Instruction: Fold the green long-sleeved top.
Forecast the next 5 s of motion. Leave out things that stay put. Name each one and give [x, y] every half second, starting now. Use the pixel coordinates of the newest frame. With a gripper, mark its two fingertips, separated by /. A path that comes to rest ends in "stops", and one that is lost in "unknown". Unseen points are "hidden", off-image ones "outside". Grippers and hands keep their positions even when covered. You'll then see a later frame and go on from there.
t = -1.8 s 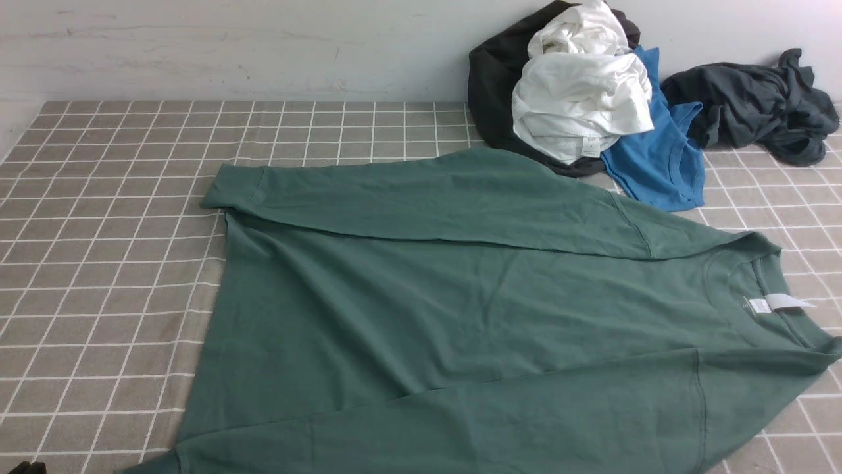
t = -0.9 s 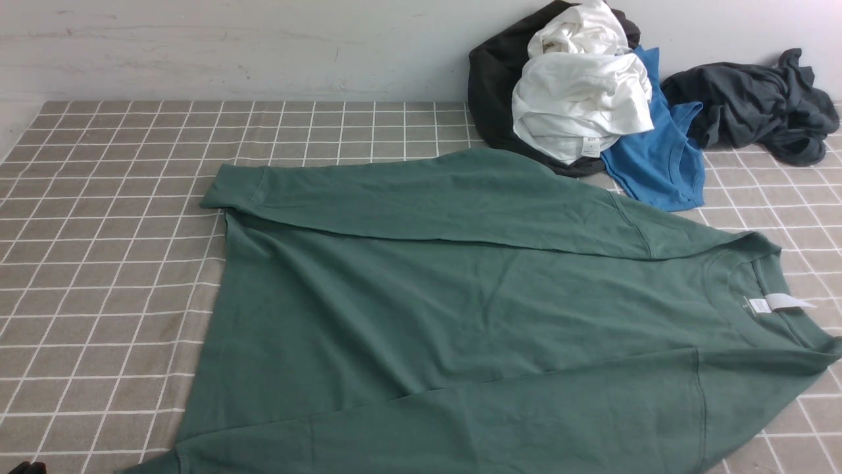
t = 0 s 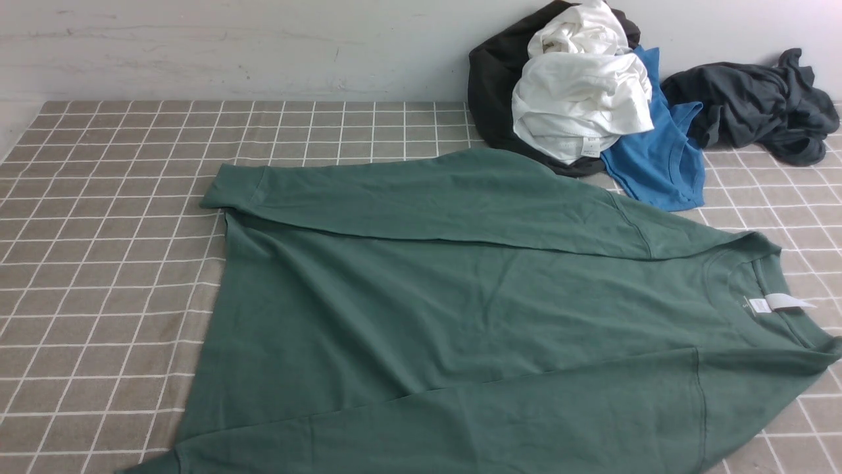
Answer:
robot's left gripper: outside outside [72, 423]/[77, 423] outside [147, 295]/[148, 295] [196, 265]/[201, 266] [202, 170]/[236, 171] [207, 190]/[238, 182] [212, 203]/[221, 202] [208, 186]/[209, 186] [174, 213]/[174, 213]
robot's right gripper: outside outside outside [733, 366]/[734, 366] [732, 364]/[732, 364] [732, 362]/[732, 362] [731, 358]/[732, 358] [728, 364]/[729, 364] [727, 365]/[728, 365] [727, 365]/[728, 365] [728, 374]/[728, 374]

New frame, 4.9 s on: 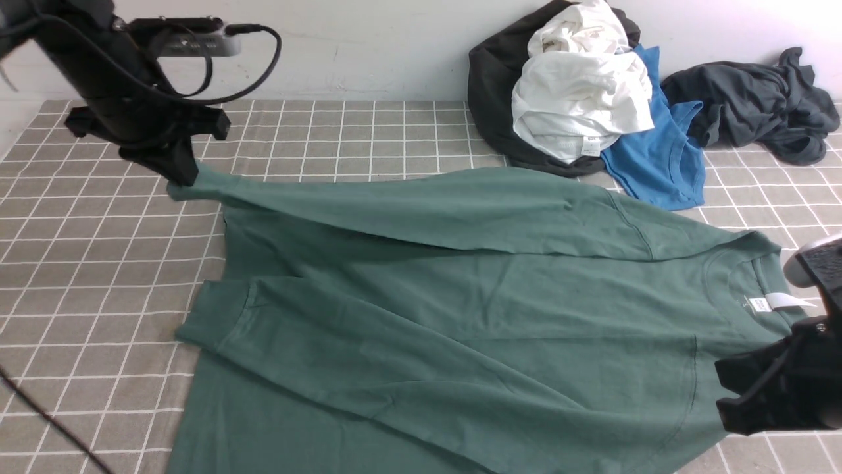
green long-sleeved top: [471, 332] [470, 335] [470, 339] [470, 341] [470, 341] [470, 338] [458, 313] [444, 282] [435, 248] [442, 252] [450, 255]
robot's left gripper: [189, 181]/[190, 181] [143, 368]/[155, 369] outside outside [153, 461]/[154, 463] [113, 437]/[116, 440] [129, 438]/[132, 440] [127, 303]/[131, 304] [208, 130]/[210, 130] [211, 131]/[246, 138] [293, 48]/[293, 48]
robot's right gripper: [728, 373]/[728, 373] [719, 380]/[719, 380] [704, 409]/[704, 409] [670, 416]/[670, 416] [669, 430]/[670, 427] outside/[724, 439] [709, 449]/[709, 444] [701, 304]/[701, 303] [641, 209]/[642, 208] [610, 174]/[624, 169] [489, 215]/[489, 215]

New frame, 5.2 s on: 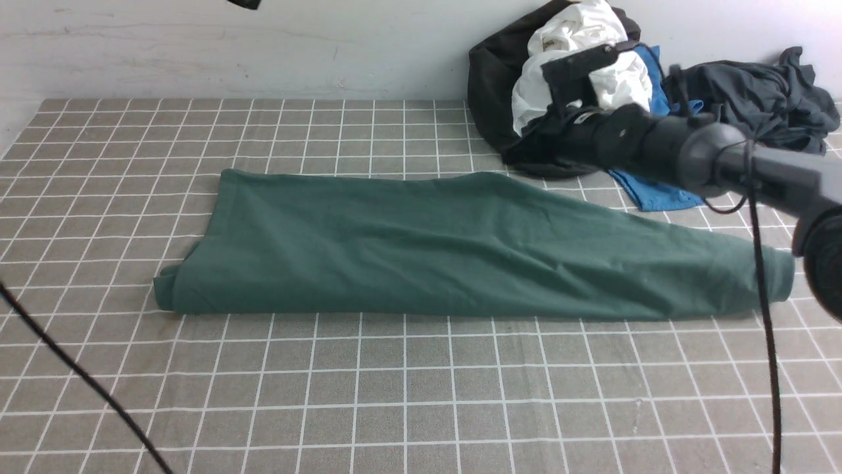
green long-sleeved top: [447, 253] [447, 253] [445, 253] [500, 246] [501, 242] [470, 246] [446, 252] stops
robot's left gripper: outside [76, 184]/[76, 184] [71, 427]/[71, 427] [76, 400]/[76, 400] [101, 400]/[101, 400] [103, 401]/[103, 401] [102, 407]/[102, 407] [110, 398]/[110, 398] [22, 379]/[22, 379] outside outside
robot's right gripper: [524, 137]/[527, 136] [682, 193]/[703, 189] [746, 266]/[802, 265] [762, 258]/[767, 258] [687, 78]/[692, 79] [347, 188]/[356, 190] [386, 162]/[413, 157] [306, 288]/[306, 288] [417, 103]/[417, 102] [639, 134]/[639, 134] [711, 292]/[712, 291]

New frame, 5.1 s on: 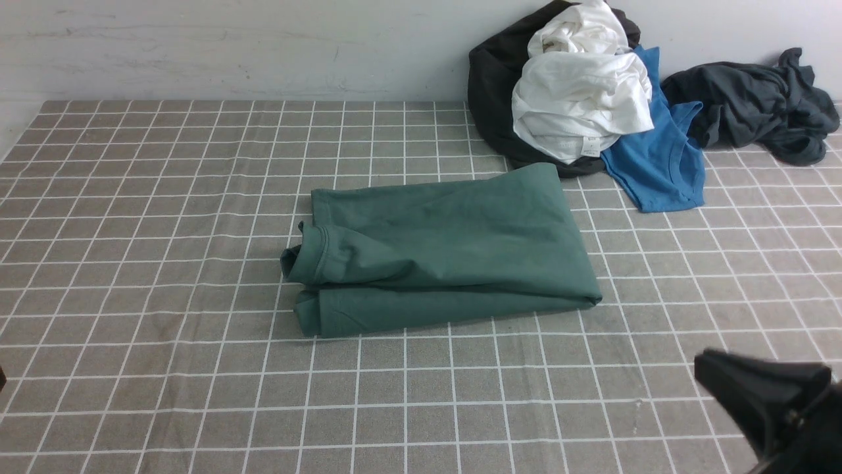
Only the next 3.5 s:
robot's left gripper: outside outside outside outside outside [50, 444]/[50, 444] outside outside
robot's right gripper: [709, 358]/[709, 357] outside outside outside stops

